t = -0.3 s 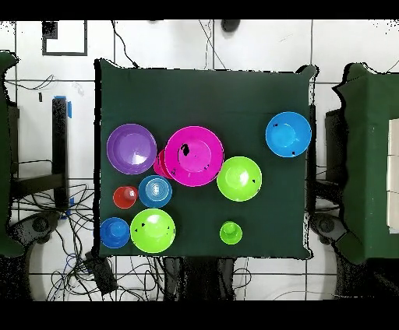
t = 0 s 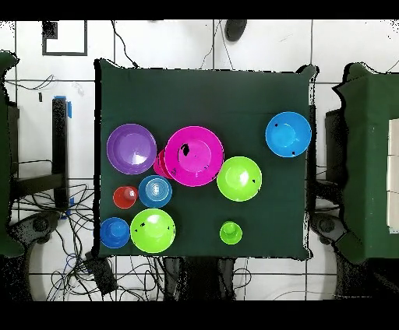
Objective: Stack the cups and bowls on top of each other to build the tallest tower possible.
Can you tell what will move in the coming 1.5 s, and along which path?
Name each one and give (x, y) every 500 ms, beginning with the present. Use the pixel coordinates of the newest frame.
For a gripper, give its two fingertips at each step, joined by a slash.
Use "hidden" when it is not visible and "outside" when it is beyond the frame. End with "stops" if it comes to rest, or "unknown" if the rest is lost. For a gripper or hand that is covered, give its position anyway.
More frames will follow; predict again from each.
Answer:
gripper: outside outside (276, 318)/(276, 318) (228, 287)/(228, 287)

